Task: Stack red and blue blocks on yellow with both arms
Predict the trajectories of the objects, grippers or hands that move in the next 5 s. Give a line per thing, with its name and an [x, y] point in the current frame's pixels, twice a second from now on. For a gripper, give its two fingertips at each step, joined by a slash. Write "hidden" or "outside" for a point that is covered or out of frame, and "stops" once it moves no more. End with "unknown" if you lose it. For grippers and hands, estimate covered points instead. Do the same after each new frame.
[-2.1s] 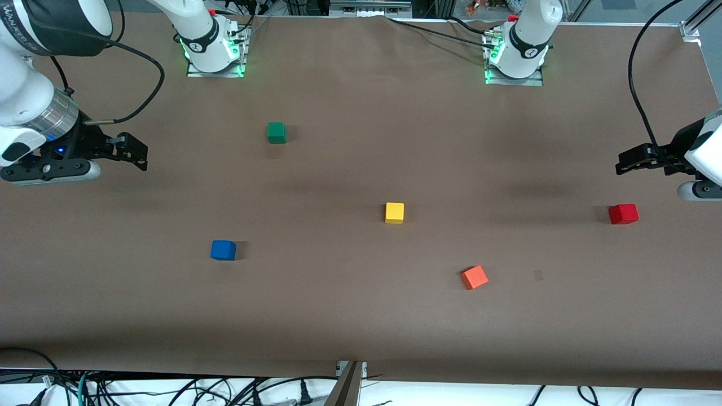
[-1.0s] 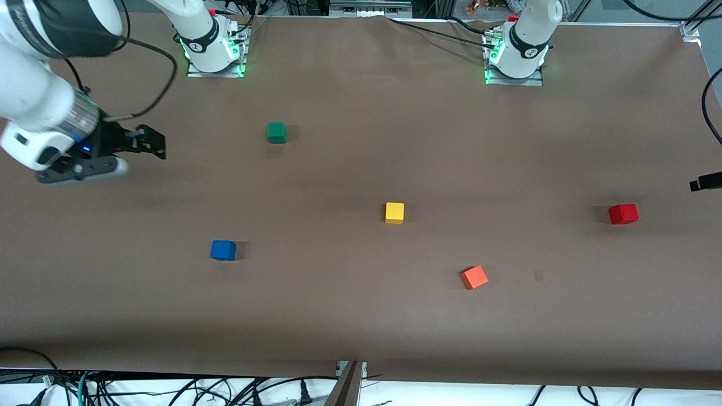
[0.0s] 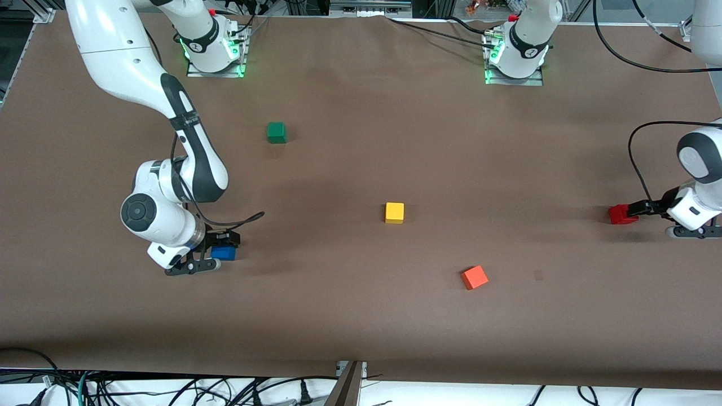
red block: [623, 213] [623, 213] [623, 216] [624, 223] [561, 224] [483, 213] hidden hidden hidden hidden hidden
blue block: [223, 250] [224, 250] [220, 246] [212, 237] [200, 221] [204, 218] [211, 219] [211, 219] [211, 219] [211, 219] [230, 216]
robot's left gripper: [629, 214]/[661, 214] [618, 213]/[648, 213] [616, 214]/[638, 215] [618, 221]/[636, 222] [562, 227]/[581, 229] [445, 202]/[464, 205] [398, 198]/[416, 201] [387, 202]/[405, 203] [389, 204]/[407, 206] [387, 204]/[405, 206] [389, 214]/[422, 215]
robot's right gripper: [205, 250]/[234, 245] [214, 252]/[234, 249] [215, 251]/[232, 249] [204, 240]/[223, 237] [184, 220]/[204, 216] [194, 220]/[214, 216] [200, 220]/[221, 217] [200, 220]/[221, 217] [200, 220]/[221, 217] [200, 220]/[221, 217] [206, 218]/[227, 216]

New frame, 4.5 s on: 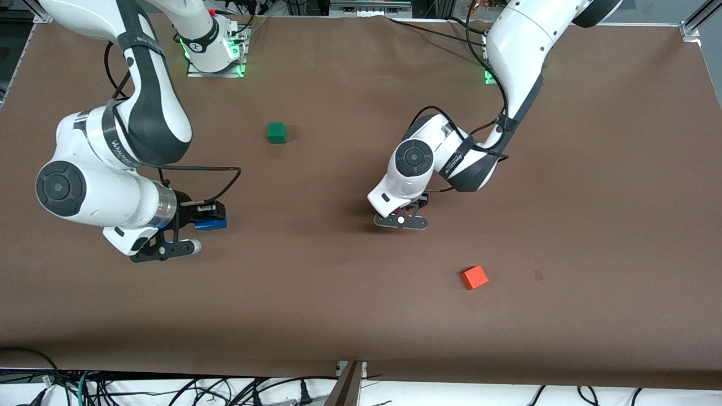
blue block: [211, 219] [230, 216] [265, 211] [336, 204] [383, 203] hidden [397, 203] stops
robot's left gripper: [387, 204]/[405, 206] [389, 214]/[422, 215] [458, 236]/[498, 231] [571, 213]/[616, 211] [595, 190]/[640, 186] [598, 170]/[643, 167] [595, 165]/[638, 161] stops
robot's right gripper: [200, 220]/[221, 217] [206, 218]/[227, 216] [254, 207]/[276, 209] [326, 207]/[348, 209] [374, 209]/[394, 212] [385, 203]/[404, 205] [387, 202]/[407, 204] [388, 202]/[408, 203] [374, 201]/[407, 205] [291, 207]/[328, 217] [200, 182]/[238, 190]

